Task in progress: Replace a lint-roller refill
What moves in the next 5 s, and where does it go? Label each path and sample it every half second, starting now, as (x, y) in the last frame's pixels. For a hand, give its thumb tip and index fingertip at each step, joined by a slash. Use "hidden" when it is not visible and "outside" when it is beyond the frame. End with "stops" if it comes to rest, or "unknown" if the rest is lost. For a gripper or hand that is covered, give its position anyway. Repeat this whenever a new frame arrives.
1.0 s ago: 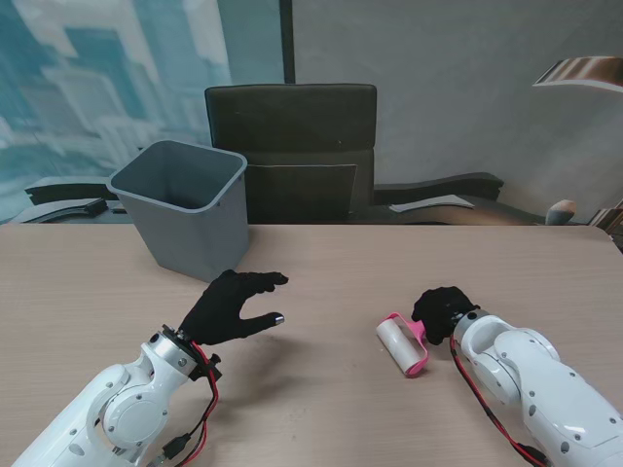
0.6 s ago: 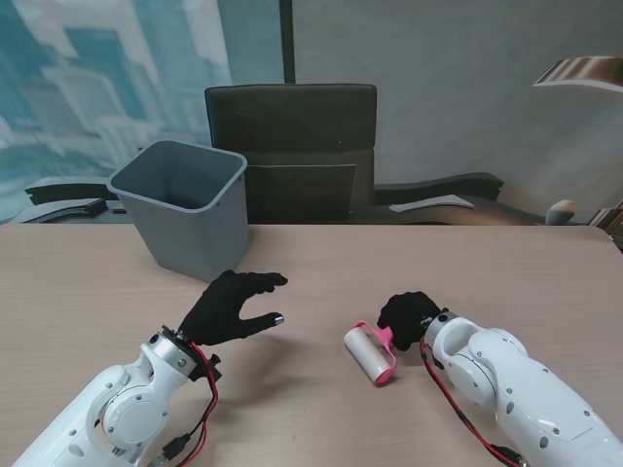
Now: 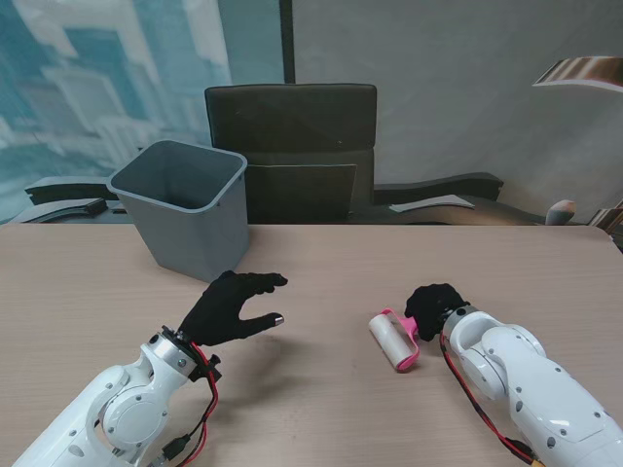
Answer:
pink and white lint roller: (404, 334) (403, 332) (402, 331) (395, 317) (386, 301) (381, 303) (383, 308) stops
left black-gloved robot hand: (282, 319)/(286, 281) (283, 320)/(287, 282) (284, 320)/(288, 282) (285, 321)/(290, 283) (285, 320)/(289, 283) (284, 319)/(288, 282) (283, 314)/(286, 278) (281, 307)/(281, 272) (283, 309)/(284, 275) stops
right black-gloved robot hand: (420, 332)/(407, 314) (418, 331)/(406, 313) (417, 330)/(404, 312) (407, 317)/(399, 298) (396, 307)/(390, 285) (392, 318)/(385, 290) (391, 318)/(387, 286) (381, 291)/(380, 265) (344, 297)/(342, 269) (339, 309)/(336, 283) (340, 308)/(337, 282)

